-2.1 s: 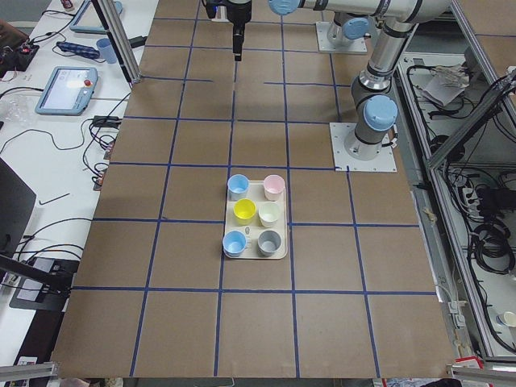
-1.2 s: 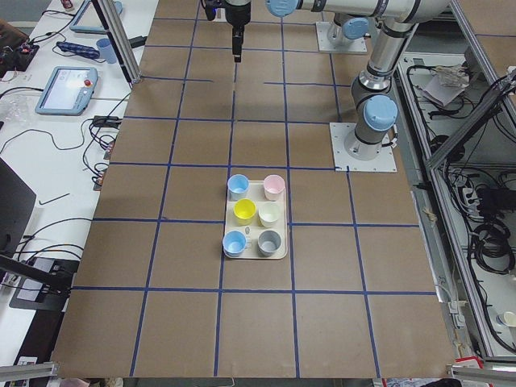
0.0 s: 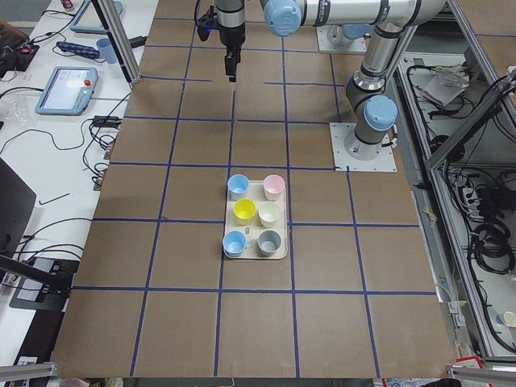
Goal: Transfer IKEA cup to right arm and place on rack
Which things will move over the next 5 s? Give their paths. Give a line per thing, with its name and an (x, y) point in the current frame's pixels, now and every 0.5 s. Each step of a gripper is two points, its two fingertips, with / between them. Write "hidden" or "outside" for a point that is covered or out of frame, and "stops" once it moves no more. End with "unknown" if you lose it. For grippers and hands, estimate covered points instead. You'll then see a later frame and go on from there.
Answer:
yellow cup: (244, 212) (244, 212) (244, 212) (244, 212) (244, 212) (244, 212) (244, 212) (244, 212) (244, 212) (242, 203) (240, 190)
robot's left gripper: (232, 89)/(237, 70) (229, 131)/(238, 110) (220, 175)/(233, 154) (217, 207)/(233, 187) (216, 217)/(232, 198) (227, 224)/(241, 204) (229, 225)/(244, 205) (231, 227)/(244, 210) (236, 223)/(242, 215) (239, 218)/(240, 218) (236, 212)/(237, 212)

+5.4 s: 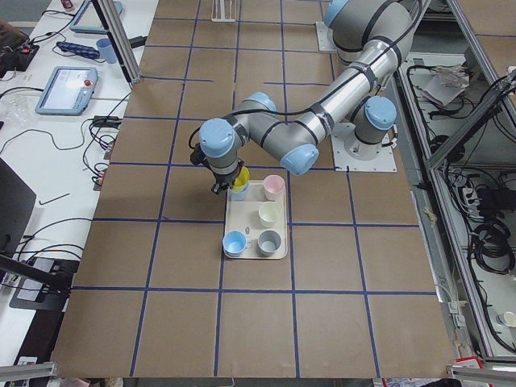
yellow cup: (238, 179) (236, 124) (233, 69) hidden hidden hidden hidden hidden hidden hidden hidden
robot's left gripper: (231, 186)/(231, 185) (228, 123)/(228, 122) (231, 68)/(231, 68) (236, 32)/(236, 31) outside outside outside stops

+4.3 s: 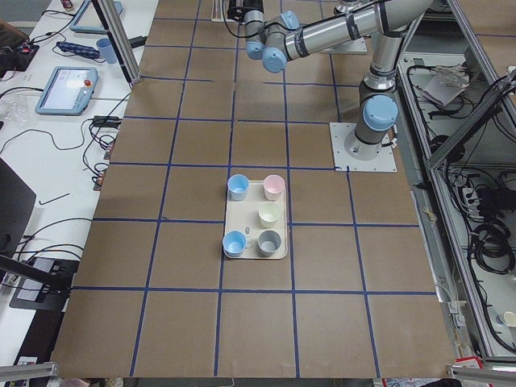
robot's left gripper: outside outside outside outside outside outside (250, 9)/outside (252, 38)/(255, 20) (245, 75)/(250, 58) (240, 82)/(245, 66) (241, 70)/(243, 55)

